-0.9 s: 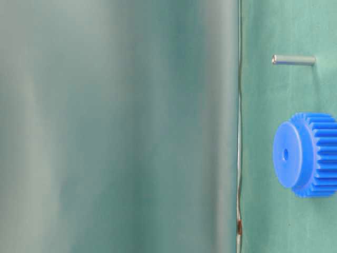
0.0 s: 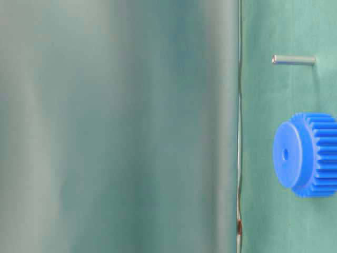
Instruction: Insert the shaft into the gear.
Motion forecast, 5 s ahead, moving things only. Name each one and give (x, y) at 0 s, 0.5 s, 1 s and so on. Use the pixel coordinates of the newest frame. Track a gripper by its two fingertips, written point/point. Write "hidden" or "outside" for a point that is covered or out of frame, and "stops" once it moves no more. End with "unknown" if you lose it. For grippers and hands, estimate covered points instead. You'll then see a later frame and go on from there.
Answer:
silver metal shaft: (294, 60) (294, 60) (294, 60) (294, 60) (276, 64) (245, 71) (237, 84) (243, 129) (248, 157) (268, 155) (274, 155)
black robot gripper: outside (215, 50)/(196, 55) (276, 61)/(254, 62) (281, 63)/(270, 64) (264, 67)/(259, 69) (232, 75)/(227, 76) (224, 87)/(220, 89) (229, 133)/(225, 134) (234, 162)/(229, 163) (255, 161)/(250, 161) (262, 160)/(256, 161)

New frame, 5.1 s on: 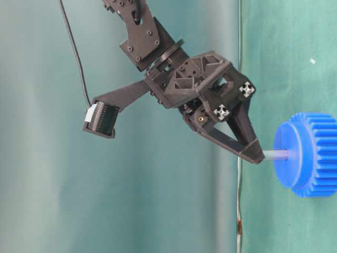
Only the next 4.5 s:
silver metal shaft: (274, 155) (294, 155) (298, 155) stops
black robot gripper: (262, 160)/(256, 161) (282, 160)/(276, 160) (287, 160)/(278, 159) (275, 157)/(262, 154) (216, 131)/(200, 129) (179, 74)/(166, 78) (158, 36)/(149, 46) stops

